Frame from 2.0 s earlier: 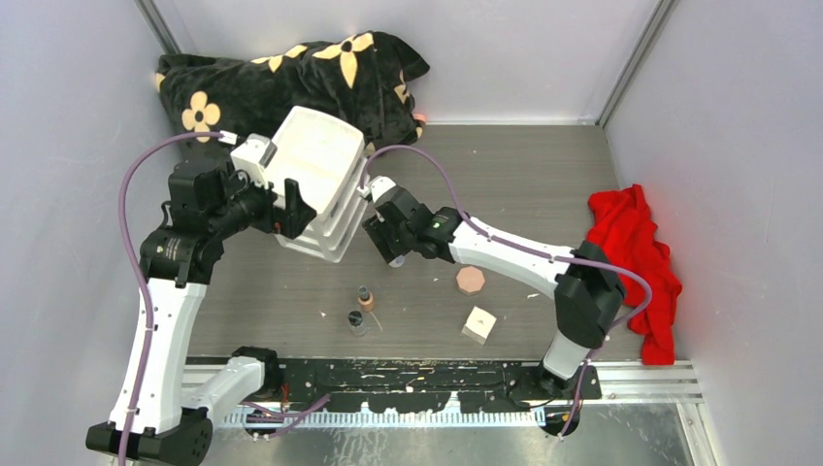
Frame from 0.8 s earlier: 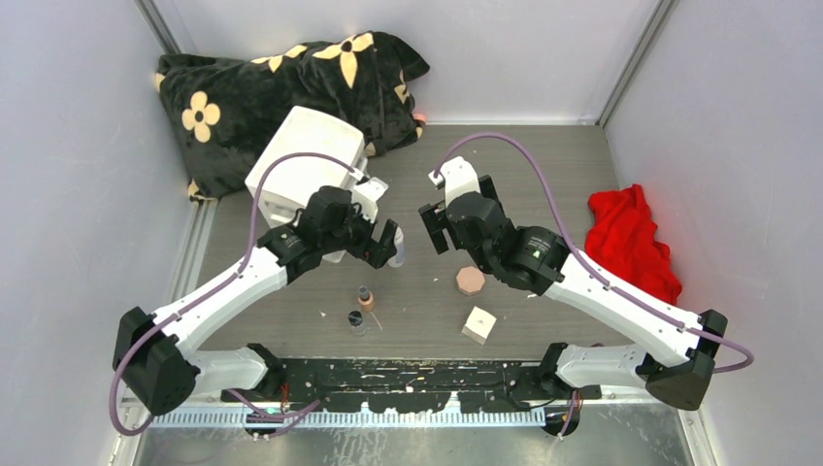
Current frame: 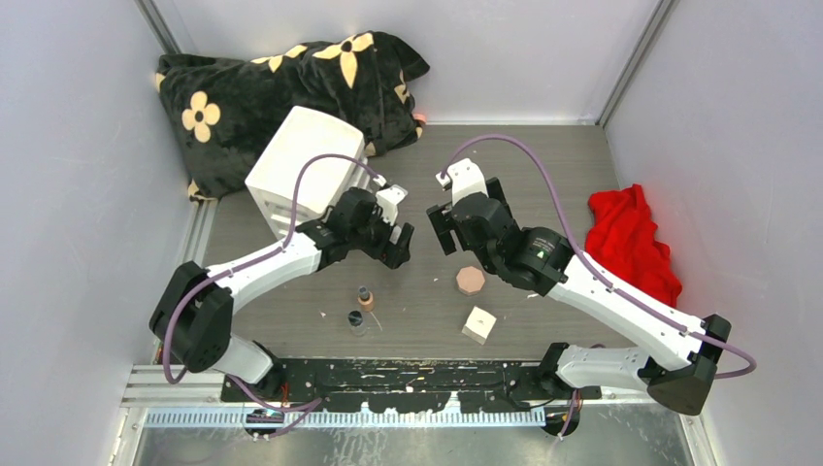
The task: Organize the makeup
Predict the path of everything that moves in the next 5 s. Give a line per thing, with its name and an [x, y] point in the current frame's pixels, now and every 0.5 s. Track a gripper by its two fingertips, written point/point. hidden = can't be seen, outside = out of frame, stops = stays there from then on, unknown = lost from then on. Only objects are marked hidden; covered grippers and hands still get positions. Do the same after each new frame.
white spray bottle: hidden [395, 246] [397, 233] [378, 167] [338, 109] [298, 100] [292, 108] [286, 121] [284, 127] stops
robot's left gripper: [384, 239]/[409, 256] [394, 235]/[411, 247] [396, 235]/[408, 244] [391, 122]/[408, 135] [328, 96]/[346, 103] [286, 83]/[305, 87] [281, 93]/[300, 96] [274, 111]/[292, 114] [275, 122]/[293, 124] [266, 125]/[302, 129] [248, 119]/[293, 123]
robot's right gripper: [447, 225]/[485, 207] [449, 227]/[486, 210] [450, 230]/[487, 213] [446, 226]/[483, 209] [447, 225]/[484, 209] [448, 225]/[485, 208] [449, 226]/[486, 210] [446, 232]/[481, 215] [444, 234]/[480, 217] stops

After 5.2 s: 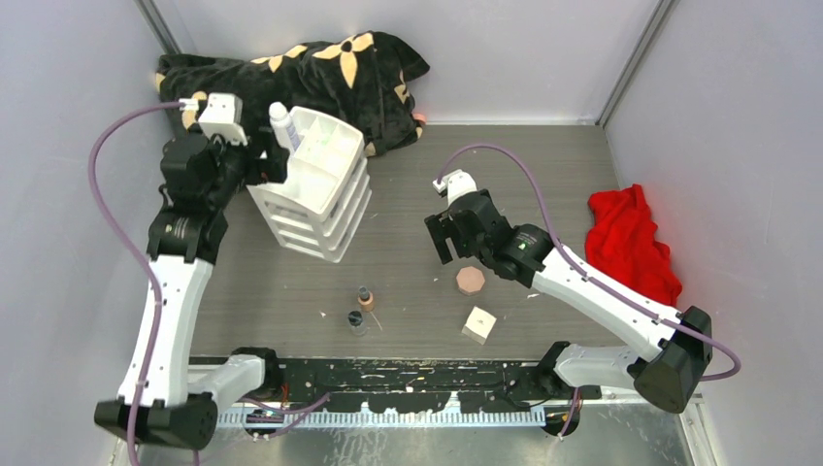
tan foundation bottle: [365, 299] [365, 299] [365, 299] [365, 299] [365, 299] hidden hidden [383, 290] stops
robot's left gripper: [243, 145]/[286, 148] [285, 227]/[314, 232] [329, 267]/[356, 277] [340, 278]/[366, 289] [347, 283]/[372, 294] [359, 283]/[381, 293] [360, 289]/[374, 295] [375, 262]/[390, 270] [381, 174]/[398, 182] [363, 209]/[389, 222] [347, 245]/[368, 255]
robot's right gripper: [442, 241]/[476, 224] [437, 247]/[470, 229] [437, 248]/[469, 230] [437, 247]/[469, 230] [437, 249]/[469, 231] [439, 250]/[471, 232] [440, 251]/[472, 233] [441, 251]/[473, 233] [441, 249]/[473, 232] [438, 253]/[469, 235] [436, 255]/[466, 238]

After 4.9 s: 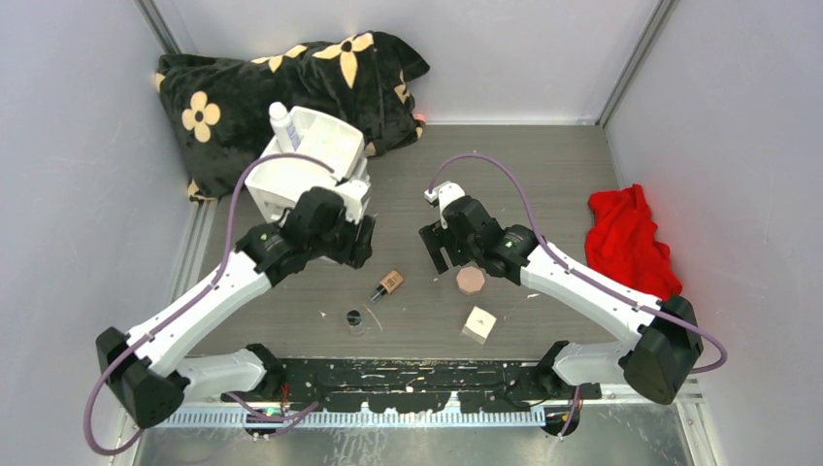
tan foundation bottle: [387, 286] [387, 286] [387, 286] [387, 286] hidden hidden [400, 297] [400, 297] hidden hidden hidden
robot's left gripper: [349, 240]/[371, 250] [345, 263]/[366, 272] [332, 258]/[354, 266] [319, 257]/[341, 263] [297, 257]/[319, 260] [293, 259]/[316, 261] [292, 261]/[315, 263] [295, 264]/[318, 266] stops
robot's right gripper: [436, 255]/[466, 238] [426, 262]/[450, 246] [406, 287]/[426, 267] [405, 293]/[414, 266] [390, 299]/[393, 273] [380, 313]/[381, 289] [381, 312]/[381, 289] [377, 285]/[382, 260] [400, 300]/[414, 281] [383, 311]/[399, 296] [394, 309]/[412, 298]

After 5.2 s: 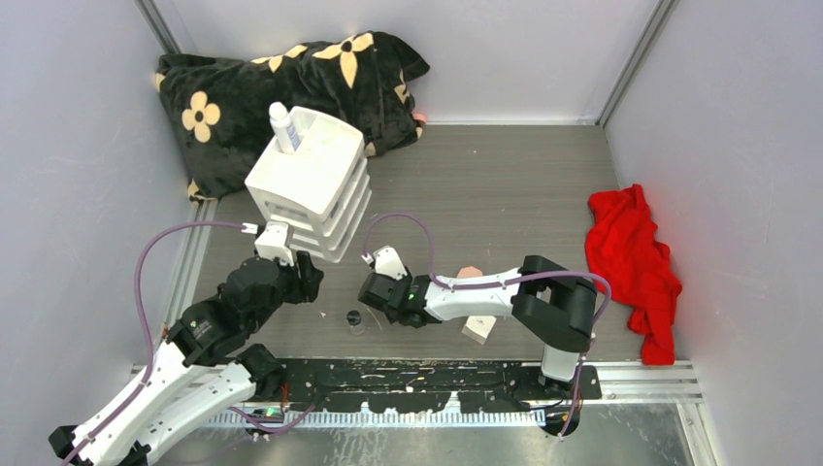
tan foundation bottle: hidden hidden hidden hidden [374, 234] [364, 212] [351, 183] [345, 170] [350, 173] [373, 207] [411, 268]
robot's left gripper: [300, 268]/[322, 271] [301, 268]/[323, 271] [310, 264]/[331, 269] [322, 261]/[342, 268] [321, 260]/[341, 268] [308, 257]/[328, 263] [292, 257]/[312, 261] [289, 257]/[309, 261] [288, 258]/[308, 262] [292, 257]/[312, 262] [295, 256]/[314, 260]
robot's right gripper: [396, 306]/[410, 298] [409, 301]/[417, 296] [402, 272]/[410, 266] [414, 279]/[422, 273] [395, 260]/[402, 253] [363, 185]/[371, 180] [354, 188]/[361, 183] [347, 184]/[354, 179] [346, 184]/[353, 179] [391, 225]/[398, 220] [435, 297]/[442, 292]

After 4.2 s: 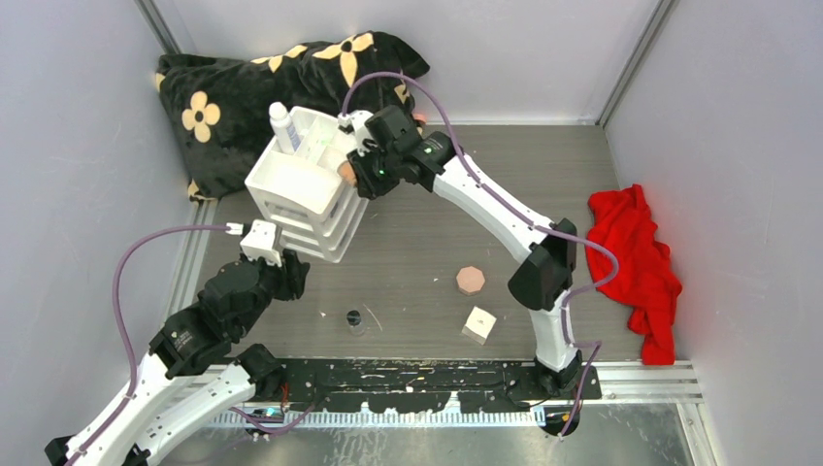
tan foundation bottle: [352, 175] [391, 236] [426, 294] [431, 311] [433, 319] [425, 307] [416, 295] [411, 286] [407, 278] [414, 279] [419, 282]
robot's left gripper: [288, 258]/[309, 262] [293, 256]/[313, 261] [299, 255]/[319, 259] [297, 255]/[316, 260] [294, 255]/[313, 260] [294, 255]/[313, 260] [304, 256]/[324, 262] [348, 261]/[367, 278] [379, 272]/[393, 305] [403, 266]/[412, 309] [412, 259]/[421, 301]
robot's right gripper: [360, 194]/[367, 188] [417, 269]/[424, 264] [434, 303]/[441, 298] [442, 325]/[450, 321] [442, 327]/[449, 323] [427, 311]/[435, 306] [422, 305]/[429, 300] [412, 283]/[420, 279] [414, 288]/[422, 283] [429, 300]/[436, 295] [431, 304]/[438, 299]

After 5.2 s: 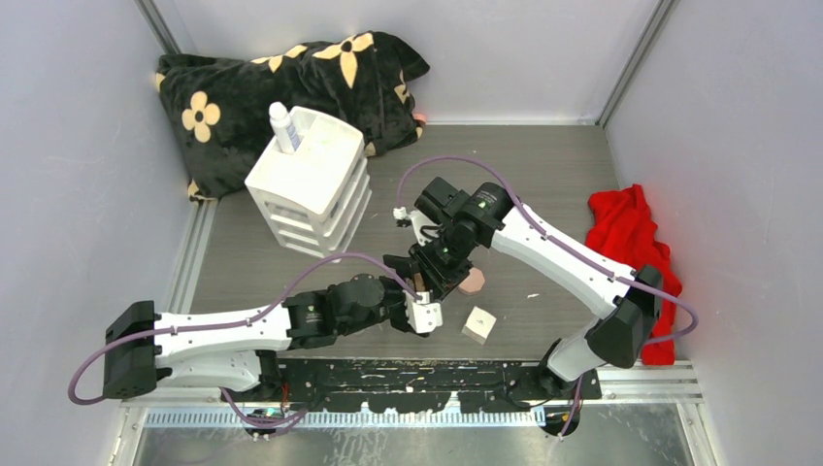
tan foundation bottle: [422, 283] hidden hidden hidden hidden hidden hidden [395, 230] hidden hidden hidden
robot's left gripper: [420, 259]/[427, 301] [426, 259]/[430, 293] [438, 264]/[440, 289] [439, 269]/[441, 282] [420, 263]/[425, 276] [415, 265]/[422, 278] [410, 263]/[418, 276] [384, 217]/[395, 227] [352, 171]/[365, 176] [336, 143]/[349, 146] [328, 141]/[341, 144]
robot's right gripper: [432, 303]/[439, 298] [440, 301]/[447, 296] [450, 297]/[458, 292] [450, 298]/[458, 293] [428, 295]/[445, 282] [401, 252]/[429, 232] [438, 209]/[476, 194] [456, 223]/[492, 210] [459, 227]/[494, 215] stops

